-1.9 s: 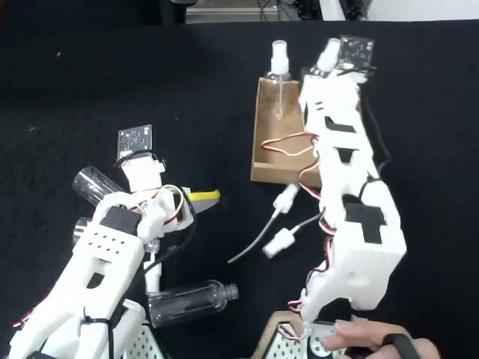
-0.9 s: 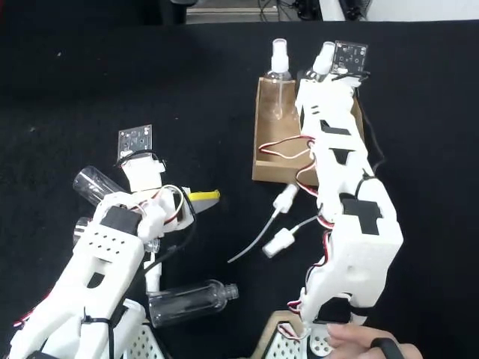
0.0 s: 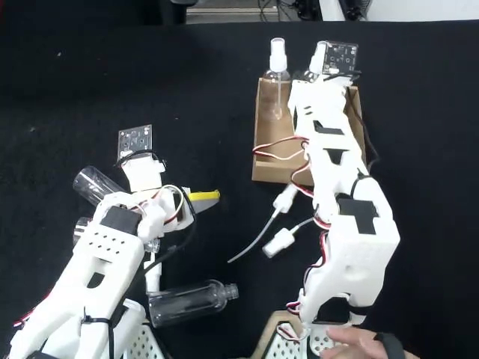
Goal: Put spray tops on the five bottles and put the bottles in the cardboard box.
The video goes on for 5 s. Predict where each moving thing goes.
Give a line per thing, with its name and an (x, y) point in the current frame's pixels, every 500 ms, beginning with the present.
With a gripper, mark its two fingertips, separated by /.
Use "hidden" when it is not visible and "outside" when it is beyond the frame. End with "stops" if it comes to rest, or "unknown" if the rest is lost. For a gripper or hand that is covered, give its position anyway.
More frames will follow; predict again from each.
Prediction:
clear bottle with spray top: (311, 80) (312, 84) (313, 87) (315, 90) (316, 91) (318, 91) (314, 88) (309, 87) stops
left gripper: (159, 203)/(219, 194) (159, 203)/(219, 194) (159, 203)/(219, 194) (159, 203)/(219, 194) (159, 203)/(219, 194) (159, 203)/(219, 194) (159, 203)/(219, 194) (159, 203)/(219, 194) (159, 203)/(219, 194) (124, 206)/(182, 211) (150, 253)/(168, 293)
right gripper: (296, 73)/(326, 80) (299, 75)/(333, 82) (301, 77)/(340, 84) (310, 87)/(344, 92) (324, 103)/(345, 106) (330, 110)/(344, 111) (324, 106)/(336, 107) (318, 107)/(329, 108) (329, 100)/(341, 101) (335, 140)/(347, 141) (332, 173)/(343, 174)

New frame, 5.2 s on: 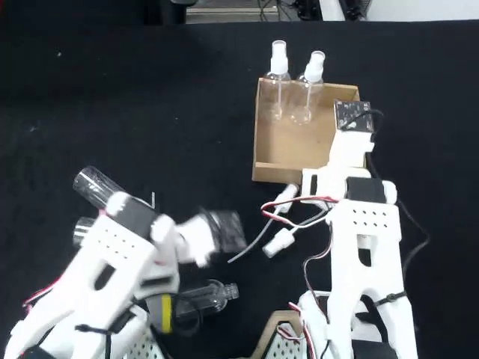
clear plastic bottle: (192, 302) (192, 301) (189, 296) (191, 265) (186, 241) (181, 218) (178, 203) (178, 203) (178, 204) (180, 203) (190, 189)
white spray top with tube: (275, 213) (275, 213) (275, 213) (275, 213) (275, 213) (275, 213) (276, 213) (276, 214) (276, 212) (279, 193) (293, 135)
left gripper: (168, 275)/(166, 331) (192, 278)/(210, 320) (186, 283)/(198, 312) (186, 254)/(203, 281) (178, 233)/(201, 255) (171, 213)/(198, 229) (166, 201)/(197, 213) (166, 201)/(197, 213) (166, 201)/(197, 213) (168, 199)/(200, 212) (178, 184)/(210, 199)
right gripper: (329, 183)/(341, 185) (327, 184)/(340, 185) (327, 184)/(340, 185) (329, 185)/(343, 186) (310, 186)/(331, 192) (292, 188)/(319, 197) (282, 188)/(309, 200) (282, 188)/(304, 200) (283, 186)/(300, 196) (284, 163)/(302, 171) (292, 107)/(319, 112)

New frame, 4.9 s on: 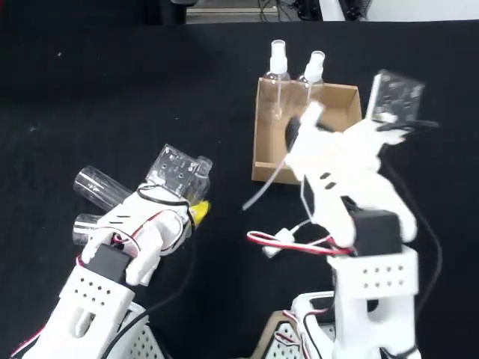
clear plastic bottle: (189, 193) (195, 174) (196, 158) (195, 153) (195, 153) (195, 153) (195, 153) (203, 161) (213, 172) (223, 182) (220, 179)
white spray top with tube: (294, 145) (288, 94) (266, 72) (241, 56) (225, 60) (214, 79) (202, 116) (206, 131) (213, 139) (221, 147) (213, 142)
left gripper: (177, 188)/(209, 203) (183, 167)/(216, 183) (183, 144)/(220, 158) (181, 134)/(221, 147) (181, 134)/(221, 147) (182, 134)/(221, 149) (182, 134)/(222, 149) (190, 143)/(229, 157) (201, 154)/(238, 167) (211, 165)/(248, 177) (208, 164)/(243, 172)
right gripper: (293, 117)/(320, 124) (285, 66)/(319, 65) (257, 45)/(294, 39) (228, 33)/(269, 23) (210, 37)/(249, 24) (198, 59)/(233, 45) (187, 86)/(231, 56) (219, 110)/(257, 86) (263, 135)/(289, 122) (307, 159)/(321, 158) (315, 158)/(327, 158)

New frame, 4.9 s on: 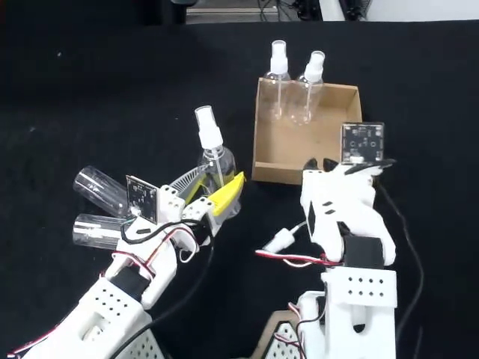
clear plastic bottle: (220, 179) (210, 169) (180, 136) (149, 102) (175, 110) (179, 132) stops
white spray top with tube: (213, 142) (203, 133) (172, 101) (140, 68) (168, 75) (174, 100) (178, 104) (176, 98) (175, 100) (175, 102) (177, 104)
left gripper: (208, 165)/(243, 172) (198, 156)/(234, 162) (166, 126)/(203, 129) (134, 97)/(173, 96) (159, 98)/(194, 99) (163, 119)/(197, 120) (168, 121)/(201, 123) (167, 115)/(199, 116) stops

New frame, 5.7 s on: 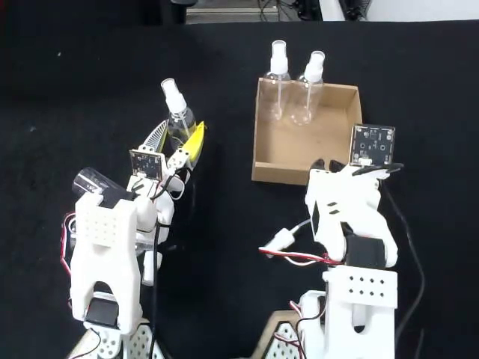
left gripper: (168, 120)/(203, 121) (168, 121)/(218, 129) (159, 122)/(208, 130) (141, 126)/(188, 131) (121, 133)/(155, 134) (93, 130)/(115, 130) (65, 127)/(75, 126) (33, 132)/(38, 128) (0, 140)/(1, 132) (2, 154)/(4, 146) (5, 153)/(11, 150)
right gripper: (321, 159)/(332, 159) (321, 159)/(332, 159) (321, 159)/(332, 159) (321, 159)/(332, 159) (304, 158)/(318, 155) (261, 155)/(284, 145) (217, 153)/(250, 135) (188, 151)/(224, 130) (162, 148)/(199, 127) (165, 135)/(198, 119) (162, 132)/(193, 117)

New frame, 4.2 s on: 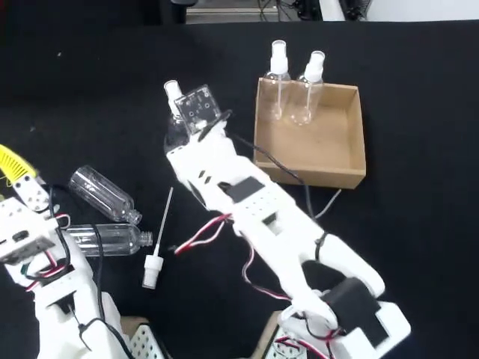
clear plastic bottle: (184, 133) (181, 128) (179, 126) (182, 130) (184, 133) (183, 133) (178, 134) (171, 136) stops
white spray top with tube: (180, 108) (175, 103) (173, 100) (177, 105) (180, 108) (179, 108) (173, 109) (165, 110) stops
left gripper: (0, 155)/(0, 144) (3, 153)/(7, 148) (22, 155)/(29, 152) (51, 159)/(58, 157) (70, 163)/(77, 162) (81, 166)/(88, 165) stops
right gripper: (166, 137)/(201, 120) (164, 134)/(196, 118) (164, 133)/(194, 118) (169, 133)/(199, 120) (170, 132)/(200, 122) (164, 133)/(196, 121) (159, 134)/(190, 122) (155, 136)/(185, 123) (155, 131)/(185, 120) (151, 122)/(184, 110) (150, 125)/(182, 113)

